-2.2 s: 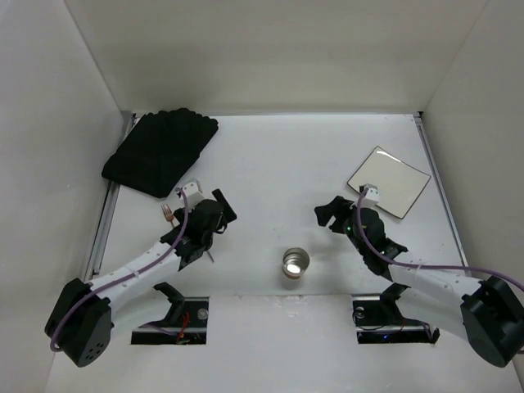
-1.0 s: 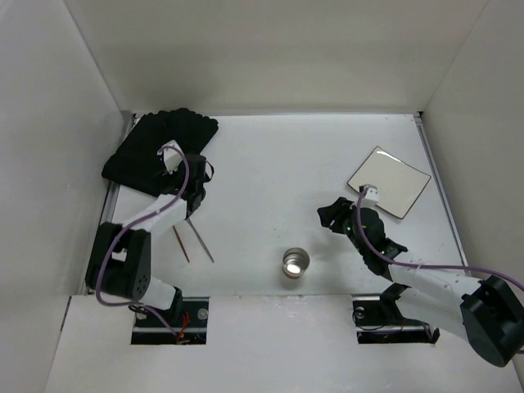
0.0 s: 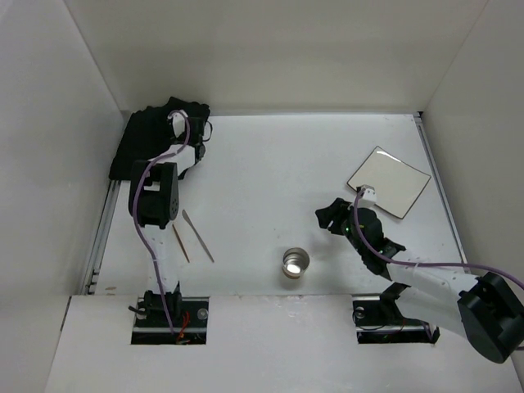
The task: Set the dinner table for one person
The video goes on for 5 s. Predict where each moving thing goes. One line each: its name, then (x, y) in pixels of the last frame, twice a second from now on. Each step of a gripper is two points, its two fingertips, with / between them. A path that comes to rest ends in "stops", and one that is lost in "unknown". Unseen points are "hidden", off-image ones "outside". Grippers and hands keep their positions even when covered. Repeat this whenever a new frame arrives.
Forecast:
black cloth placemat: (159, 142) (192, 149) (221, 153) (236, 156) (236, 156) (243, 158) (264, 166) (272, 175) (273, 181) stops
robot's left gripper: (189, 155)/(193, 153) (253, 159)/(256, 159) (288, 179)/(299, 178) (245, 186)/(260, 180) (207, 221)/(219, 208) (199, 219)/(208, 203) (208, 209)/(210, 206) (210, 213)/(212, 211) (209, 223)/(213, 220) (201, 222)/(211, 213) (234, 213)/(237, 212)
robot's right gripper: (316, 210)/(328, 213) (317, 209)/(329, 211) (317, 206)/(332, 211) (308, 182)/(321, 191) (301, 169)/(314, 180) (307, 172)/(308, 172) (330, 191)/(330, 191) (335, 208)/(335, 208) (337, 215)/(338, 216) (338, 210)/(349, 223) (378, 200)/(378, 200)

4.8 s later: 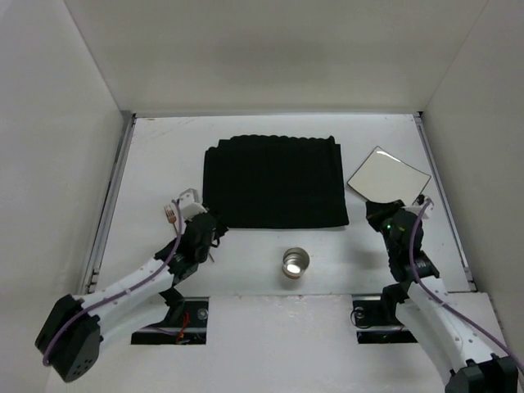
white square plate: (389, 182) (389, 182) (389, 181) (389, 181) (388, 179) (388, 178) (384, 182) (372, 174) (315, 165) (282, 162) (273, 170)
robot's left gripper: (221, 216)/(224, 214) (249, 208)/(252, 207) (248, 207)/(253, 206) (247, 208)/(252, 208) (246, 208)/(250, 207) (244, 208)/(249, 207) (245, 208)/(250, 207) (246, 208)/(250, 207) (243, 206)/(248, 205) (224, 198)/(229, 196) (224, 199)/(229, 198)
robot's right gripper: (368, 202)/(368, 202) (400, 211)/(400, 214) (405, 210)/(407, 222) (406, 205)/(406, 216) (405, 209)/(404, 211) (403, 206)/(403, 206) (404, 206)/(404, 206) (394, 197)/(394, 197) (343, 183)/(343, 183) (308, 177)/(308, 177) (301, 186)/(301, 186)

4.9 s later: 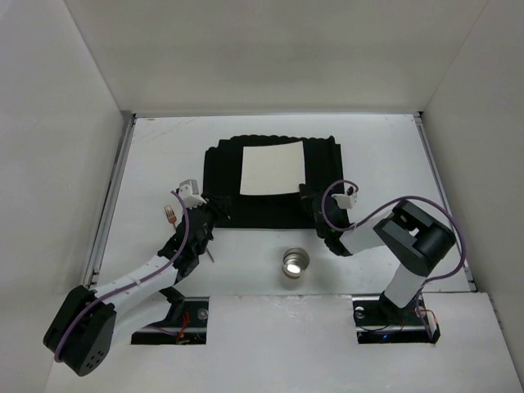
metal cup: (296, 263) (296, 263) (296, 263) (296, 263) (296, 263) (296, 260) (310, 200) (322, 153) (322, 141) (321, 146) (322, 147)
robot's left gripper: (224, 199)/(228, 197) (225, 201)/(229, 199) (227, 203)/(232, 201) (227, 203)/(232, 202) (231, 206)/(235, 204) (232, 208)/(237, 206) (232, 207)/(237, 206) (230, 206)/(235, 205) (230, 208)/(235, 206) (230, 209)/(234, 207) (222, 207)/(228, 205)
robot's right gripper: (301, 184)/(301, 184) (301, 189)/(301, 191) (302, 186)/(303, 194) (312, 182)/(316, 193) (305, 218)/(311, 219) (306, 252)/(310, 251) (313, 217)/(313, 217) (337, 147)/(337, 147) (335, 140)/(335, 140) (332, 144)/(336, 147) (340, 137)/(347, 141)

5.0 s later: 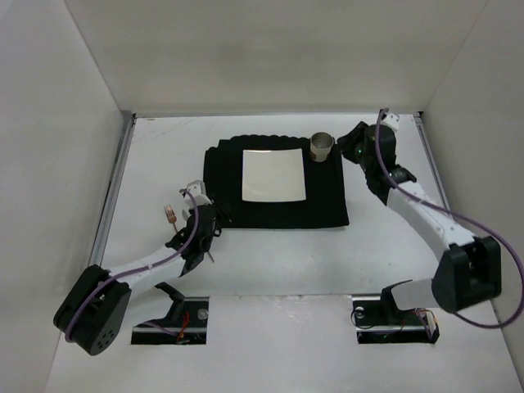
silver knife: (198, 236) (198, 236) (198, 236) (198, 236) (197, 235) hidden (314, 186) (321, 191) stops
robot's left gripper: (221, 207)/(227, 205) (196, 225)/(202, 222) (193, 241)/(201, 237) (197, 243)/(203, 240) (198, 241)/(200, 239) (230, 214)/(233, 213) (314, 186)/(317, 186) (321, 193)/(323, 193) (317, 199)/(320, 198) (319, 199)/(321, 199) (318, 198)/(325, 197)
robot's right gripper: (339, 140)/(344, 142) (318, 188)/(320, 188) (312, 192)/(316, 193) (308, 193)/(313, 193) (310, 192)/(317, 193) (318, 188)/(328, 191) (360, 186)/(361, 187) (362, 187)/(367, 190) (357, 187)/(365, 194) stops

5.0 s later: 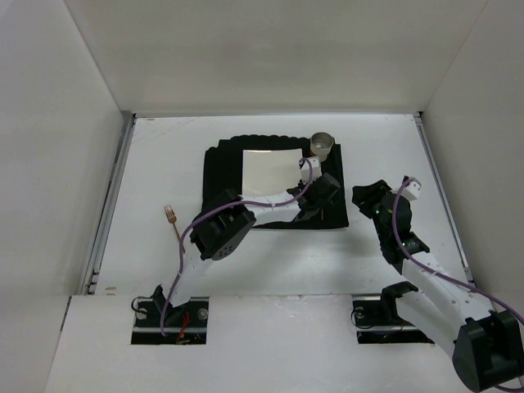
copper fork: (177, 233) (177, 233) (177, 233) (178, 235) (180, 231) (195, 211) (224, 187) stops
robot's left gripper: (318, 198)/(325, 197) (303, 191)/(313, 191) (189, 223)/(197, 219) (177, 241)/(184, 236) (180, 238)/(182, 236) (201, 196)/(204, 196) (223, 193)/(225, 193) (227, 192)/(230, 192) (221, 191)/(235, 192) (192, 178)/(223, 170) (155, 216)/(182, 197)
robot's right gripper: (355, 187)/(364, 193) (354, 187)/(362, 194) (348, 191)/(353, 195) (344, 192)/(349, 195) (342, 191)/(348, 195) (342, 192)/(347, 196) (341, 191)/(347, 195) (338, 193)/(345, 196) stops

